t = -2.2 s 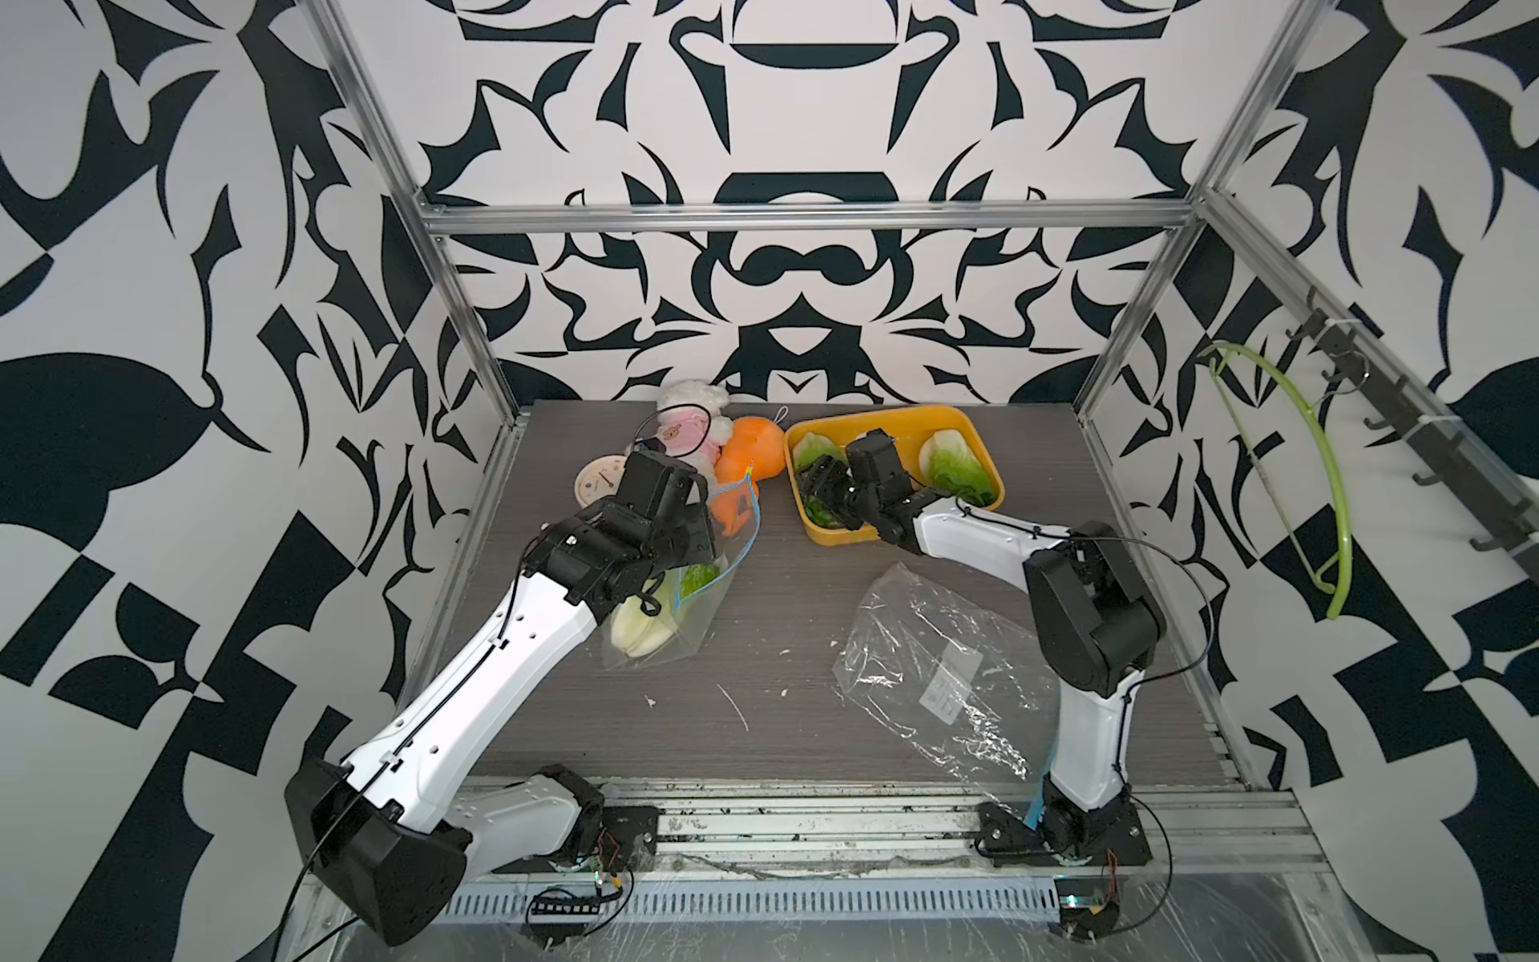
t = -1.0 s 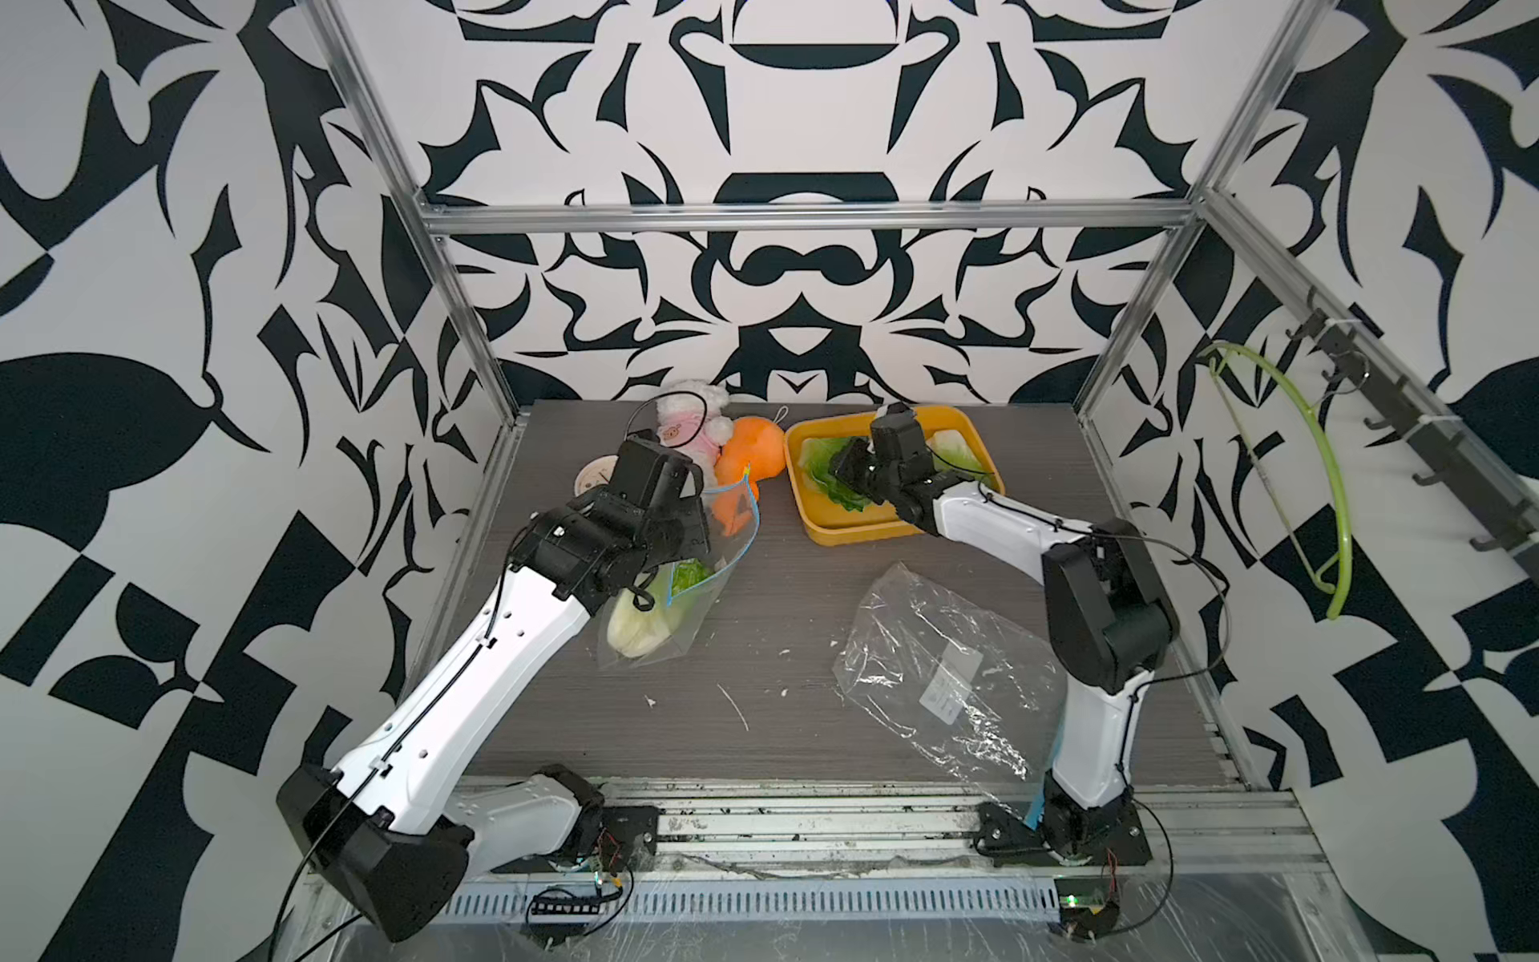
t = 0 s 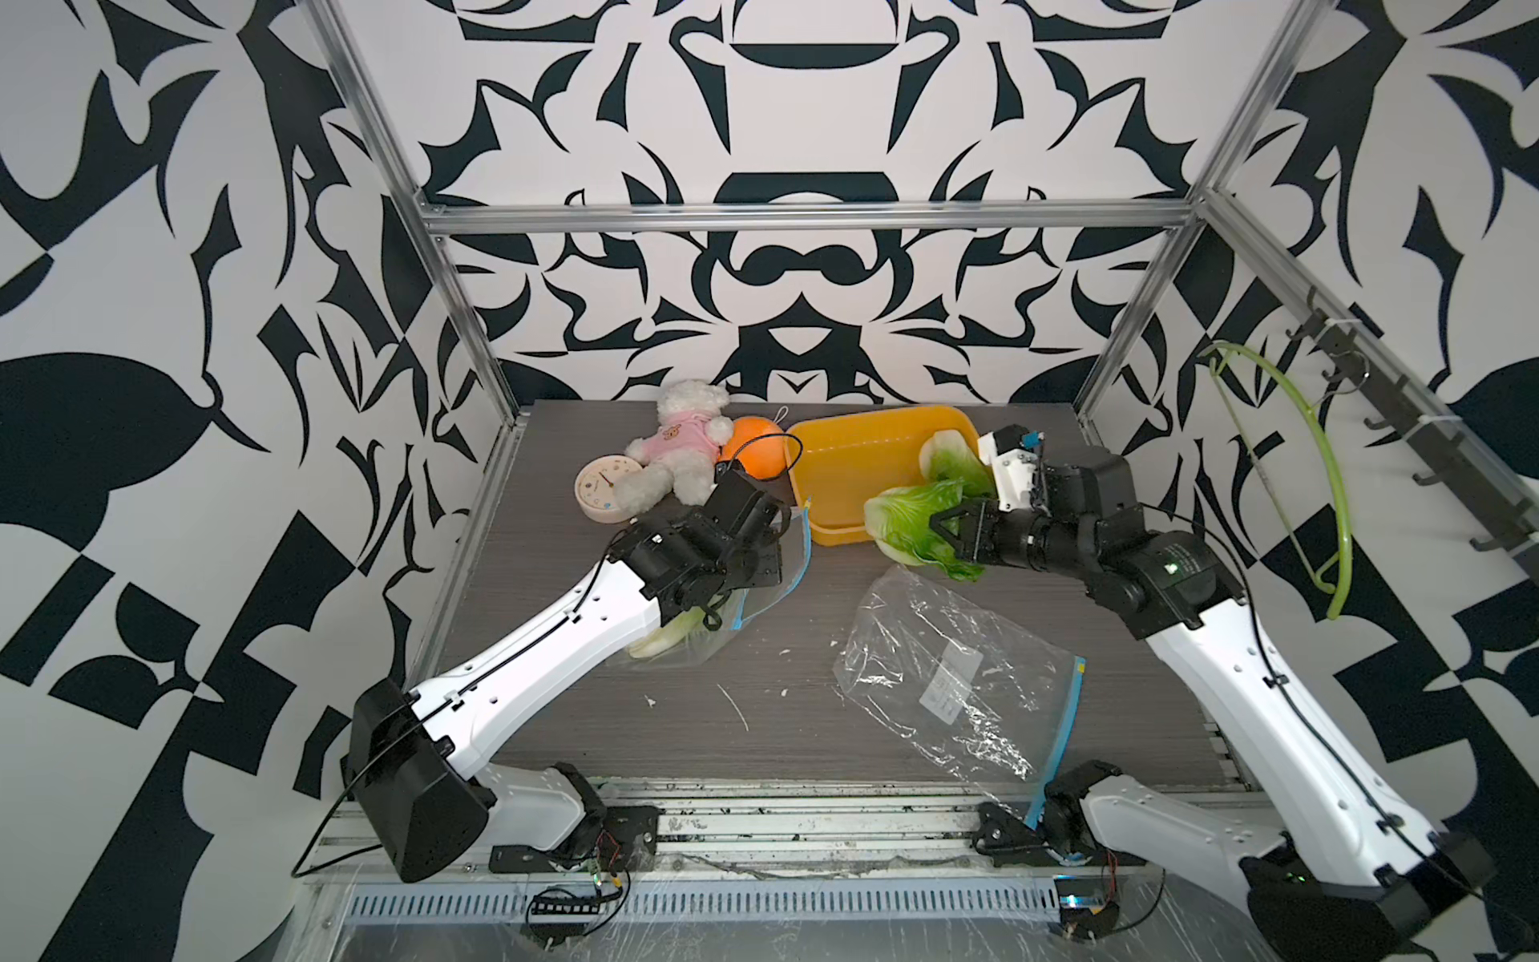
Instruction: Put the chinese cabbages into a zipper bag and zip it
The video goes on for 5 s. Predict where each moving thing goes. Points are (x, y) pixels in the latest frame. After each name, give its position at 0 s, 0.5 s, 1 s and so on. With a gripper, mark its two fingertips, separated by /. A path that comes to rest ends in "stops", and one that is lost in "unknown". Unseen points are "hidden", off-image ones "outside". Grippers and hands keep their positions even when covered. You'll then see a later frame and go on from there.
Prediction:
leafy green chinese cabbage: (921, 524) (887, 529) (843, 548) (818, 584) (804, 583) (791, 582) (776, 605) (771, 598) stops
robot's left gripper: (761, 554)/(761, 554) (770, 551)/(770, 551) (766, 546)/(766, 546) (761, 538)/(761, 538) (763, 535)/(763, 535) (770, 532)/(770, 532) (771, 532)/(771, 532) (764, 526)/(764, 526) (751, 521)/(751, 521) stops
robot's right gripper: (932, 521)/(933, 521) (913, 525)/(914, 525) (854, 537)/(854, 537) (831, 576)/(832, 576) (809, 568)/(810, 568) (792, 568)/(792, 568) (772, 594)/(772, 594) (769, 601)/(780, 595) (845, 597)/(869, 595) (824, 603)/(837, 605) (819, 600)/(825, 601)

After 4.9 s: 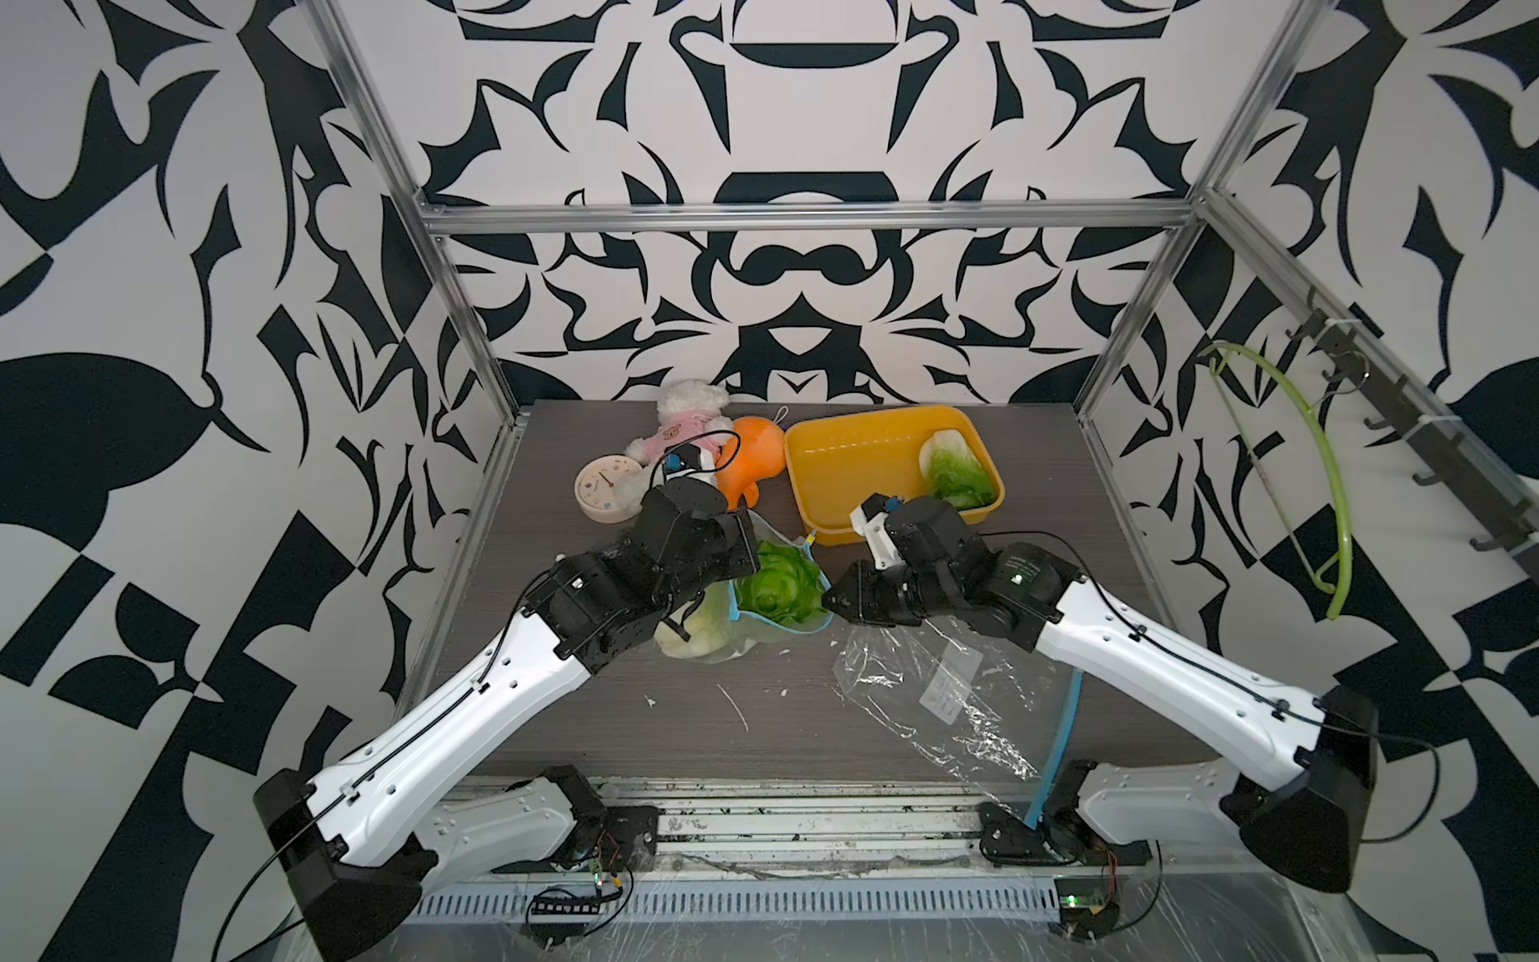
clear zipper bag with blue seal: (741, 592) (741, 592) (743, 592) (758, 568) (768, 559) (777, 551) (784, 546) (786, 546) (783, 543) (760, 524) (779, 531)
leafy green chinese cabbage: (767, 589) (767, 589) (767, 589) (765, 566) (769, 559) (773, 554) (778, 550) (781, 546) (779, 540) (762, 520) (787, 533)
pale green chinese cabbage: (697, 618) (697, 618) (697, 618) (736, 612) (754, 606) (768, 601) (780, 596) (781, 596) (778, 593) (764, 581) (764, 566)
robot's left gripper: (750, 524)/(750, 524) (749, 524)/(749, 524) (749, 525)/(749, 525) (751, 512)/(751, 512) (752, 469)/(752, 469) (755, 474)/(755, 474) (739, 510)/(753, 509) (743, 499)/(743, 499) (748, 496)/(748, 496) (732, 493)/(732, 493) (720, 508)/(757, 498)
robot's right gripper: (819, 600)/(825, 601) (819, 585)/(825, 585) (816, 584)/(820, 585) (810, 549)/(810, 549) (821, 478)/(821, 478) (821, 478)/(821, 478) (813, 480)/(813, 480) (814, 483)/(837, 484) (828, 515)/(832, 515) (788, 449)/(789, 449) (770, 457)/(771, 457)

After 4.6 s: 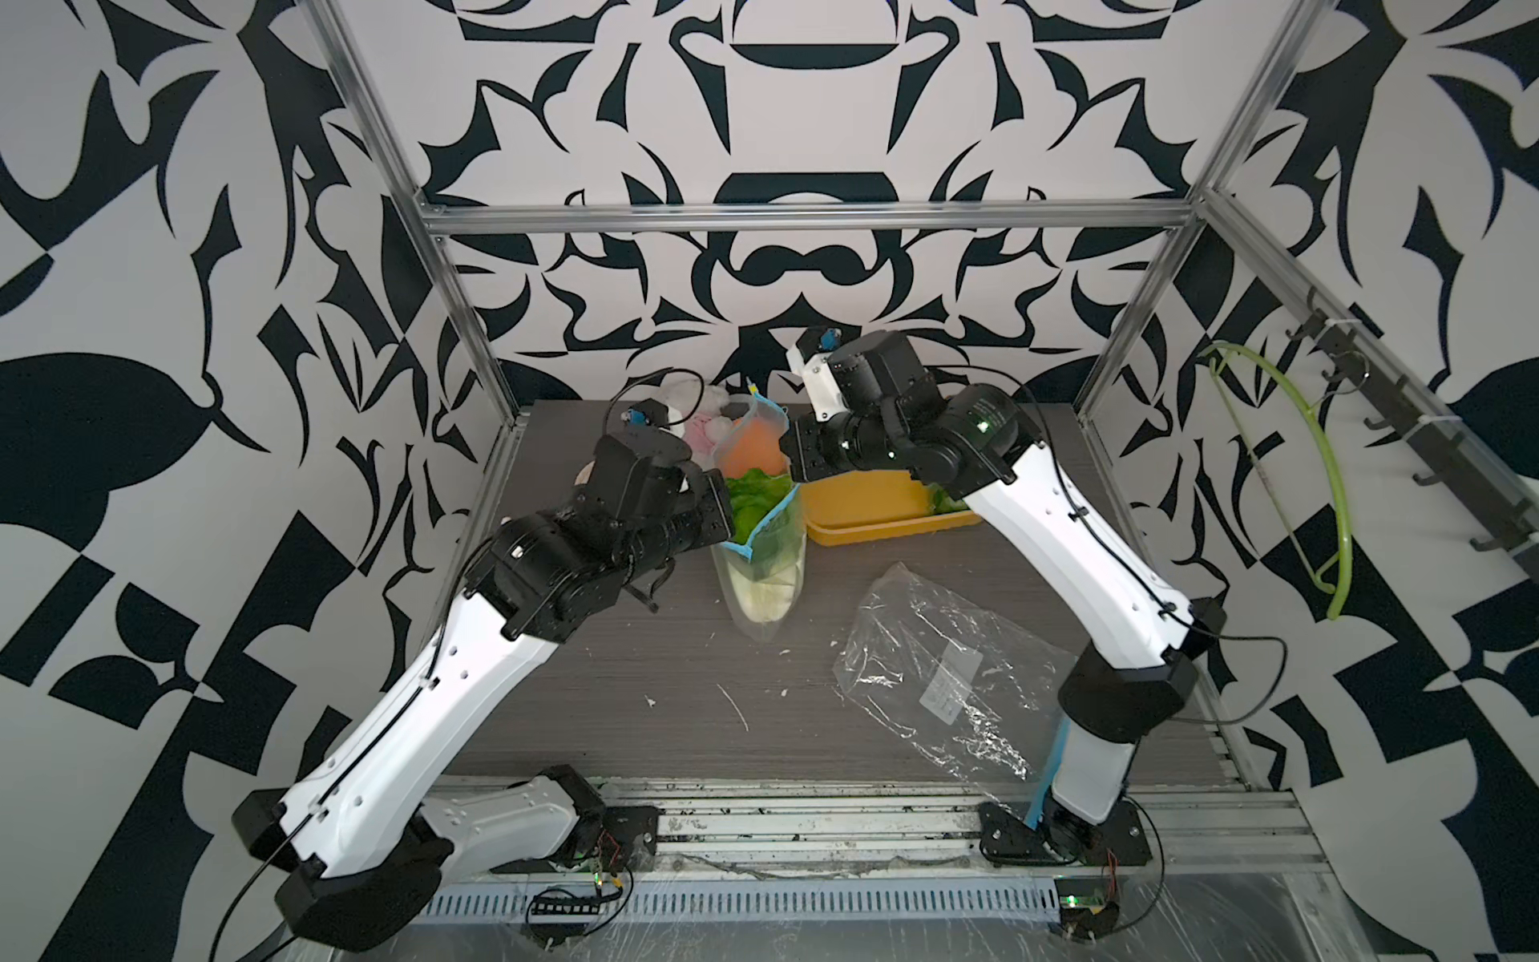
clear zipper bag with blue seal: (757, 522) (782, 532) (807, 545) (826, 570) (821, 570) (820, 570) (819, 569) (815, 565) (810, 560) (808, 558) (820, 546)
leafy green chinese cabbage: (760, 517) (791, 535) (821, 554) (842, 570) (834, 568) (831, 568) (829, 568) (827, 565) (827, 560) (825, 558) (840, 537)
pale green chinese cabbage: (762, 580) (765, 564) (770, 559) (788, 605) (785, 602) (784, 599) (783, 596) (782, 593) (782, 592) (782, 594) (805, 594)
robot's left gripper: (730, 495)/(730, 495) (703, 499)/(742, 490) (599, 474)/(649, 469) (684, 523)/(721, 543) (724, 537)/(749, 564) (748, 528)/(763, 545) (761, 535)/(761, 535) (756, 530)/(756, 530) (754, 522)/(754, 522) (753, 519)/(753, 519) (751, 508)/(751, 508)
robot's right gripper: (780, 439)/(780, 439) (773, 456)/(773, 456) (801, 450)/(801, 450) (793, 494)/(793, 494) (785, 490)/(785, 490) (782, 491)/(782, 491) (795, 498)/(799, 491) (883, 528)/(906, 497) (886, 567)/(905, 539) (890, 558)/(895, 550) (901, 515)/(901, 514)

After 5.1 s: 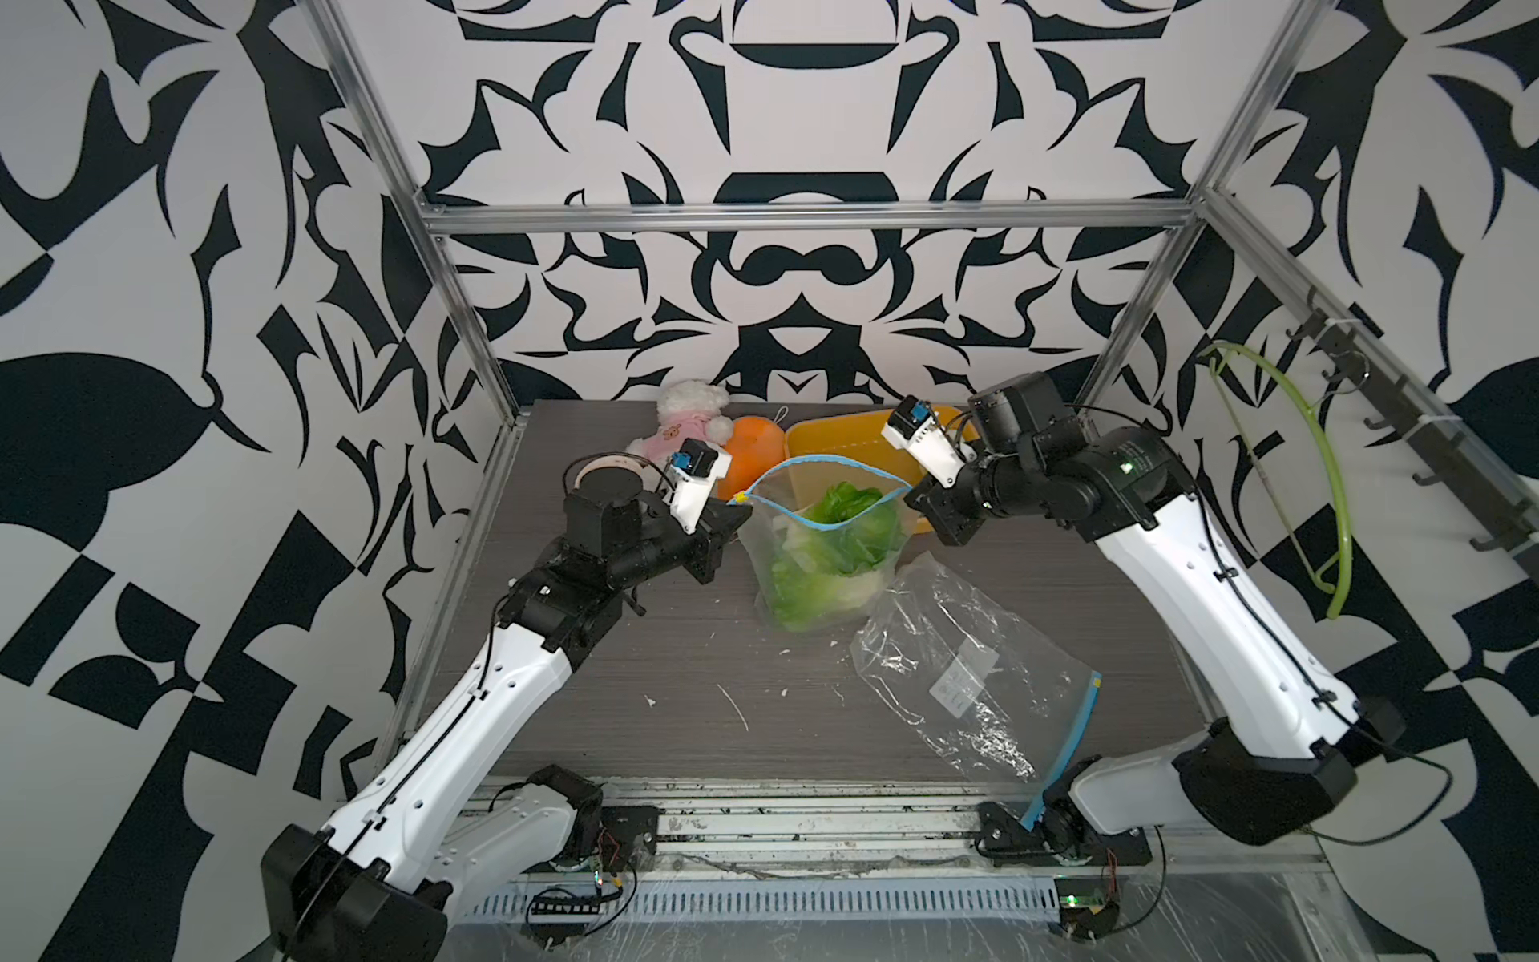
clear zipper bag with blue seal: (822, 544) (819, 562) (819, 572) (823, 575) (820, 579) (809, 582) stops
leafy green chinese cabbage: (844, 532) (834, 550) (831, 559) (833, 560) (832, 562) (824, 569) stops
pale green chinese cabbage: (810, 594) (800, 615) (797, 623) (799, 623) (794, 624) (776, 626) (761, 627) stops
robot's left gripper: (750, 510)/(750, 510) (757, 526)/(757, 526) (761, 527)/(761, 527) (765, 529)/(765, 529) (765, 536)/(765, 536) (763, 530)/(763, 530) (763, 529)/(763, 529) (763, 528)/(763, 528) (763, 527)/(763, 527) (756, 520)/(766, 537) (759, 516)/(763, 522)
robot's right gripper: (906, 498)/(906, 498) (918, 522)/(919, 522) (863, 517)/(883, 492) (766, 517)/(778, 482) (758, 515)/(764, 482) (757, 505)/(759, 478) (753, 508)/(754, 488) (751, 514)/(751, 502) stops

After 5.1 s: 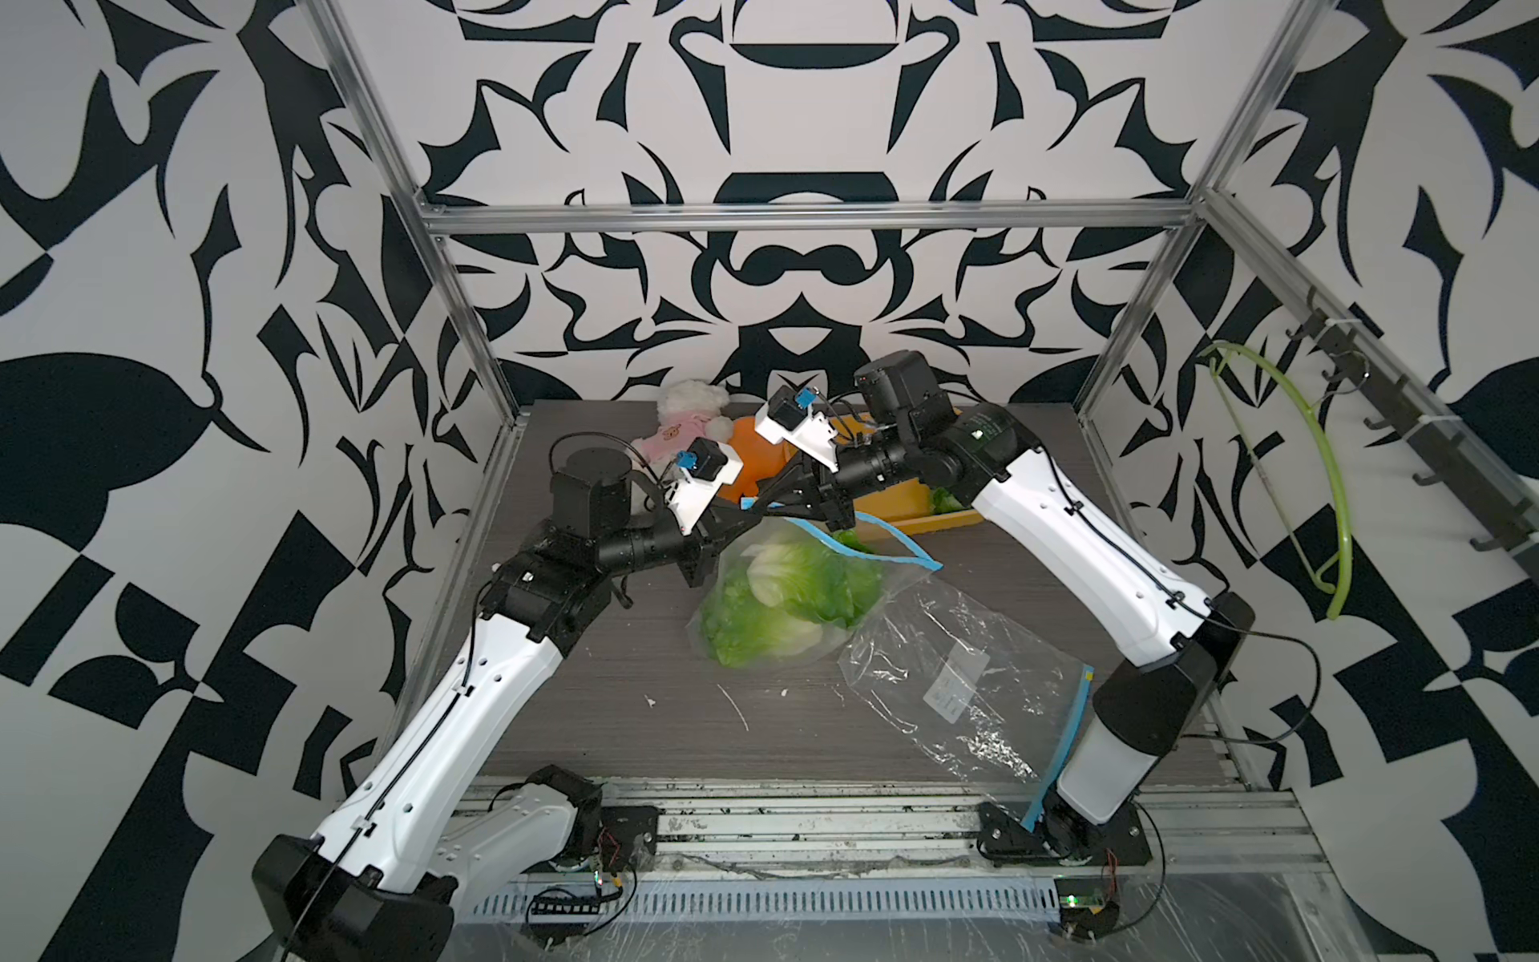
robot's left gripper: (762, 517)/(762, 518) (763, 516)/(763, 516) (762, 518)/(762, 518) (761, 518)/(761, 518) (761, 517)/(761, 517) (759, 518)/(759, 518) (759, 519)/(759, 519) (760, 518)/(760, 518) (758, 515)/(758, 515) (751, 508)/(751, 508) (733, 495)/(733, 495)
robot's right gripper: (754, 505)/(754, 502) (757, 504)/(757, 493) (753, 509)/(753, 497) (753, 508)/(753, 499) (754, 508)/(754, 502) (756, 505)/(756, 502) (759, 512)/(760, 500) (757, 510)/(756, 505) (758, 506)/(758, 503) (773, 504)/(773, 501) (792, 500)/(793, 497)

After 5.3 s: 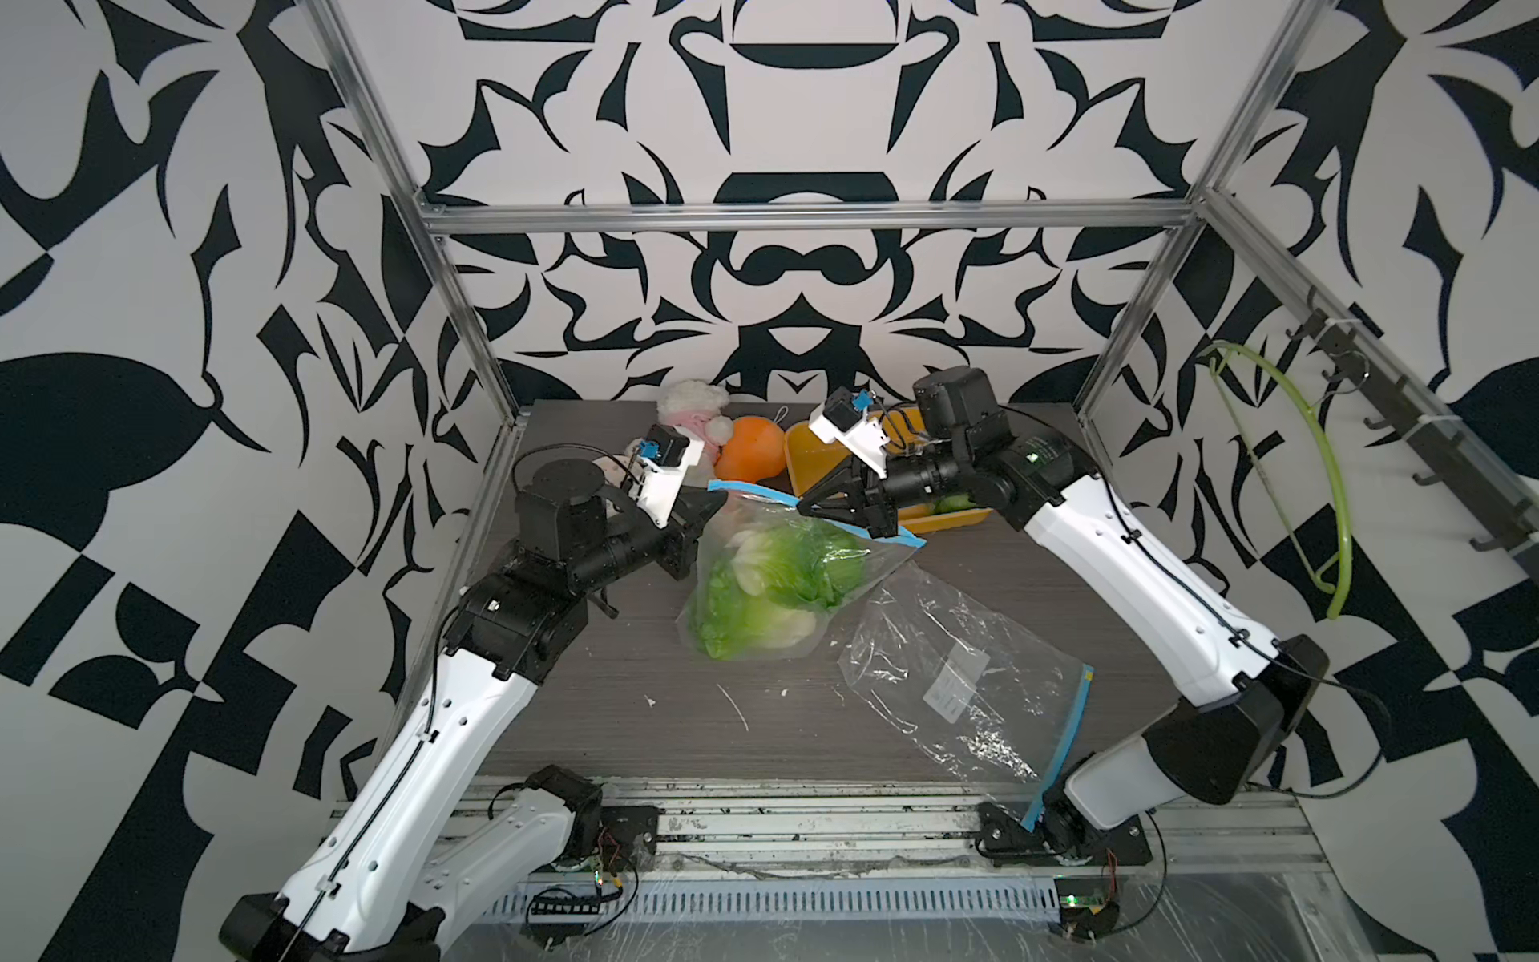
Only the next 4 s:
clear zipper bag with blue seal: (784, 572) (770, 567) (756, 562) (742, 560) (720, 558) (635, 554) (599, 577) (631, 587) (556, 601)
leafy green chinese cabbage: (801, 565) (787, 562) (773, 560) (759, 557) (736, 549) (645, 528) (608, 552) (658, 562) (585, 578)
pale green chinese cabbage: (753, 620) (744, 618) (735, 616) (723, 616) (700, 614) (615, 610) (586, 622) (585, 612) (509, 627)
robot's left gripper: (723, 494)/(723, 494) (701, 488)/(701, 488) (682, 483)/(682, 483) (668, 479)/(668, 479) (664, 478)/(664, 478) (574, 468)/(574, 468) (664, 510)/(664, 510) (724, 587)/(724, 587) (607, 604)/(643, 589)
robot's right gripper: (803, 503)/(803, 500) (816, 509)/(817, 507) (831, 516)/(832, 513) (844, 527)/(846, 524) (849, 529)/(854, 521) (818, 500)/(837, 486) (837, 491)/(862, 480) (849, 493)/(875, 484) (850, 495)/(886, 492)

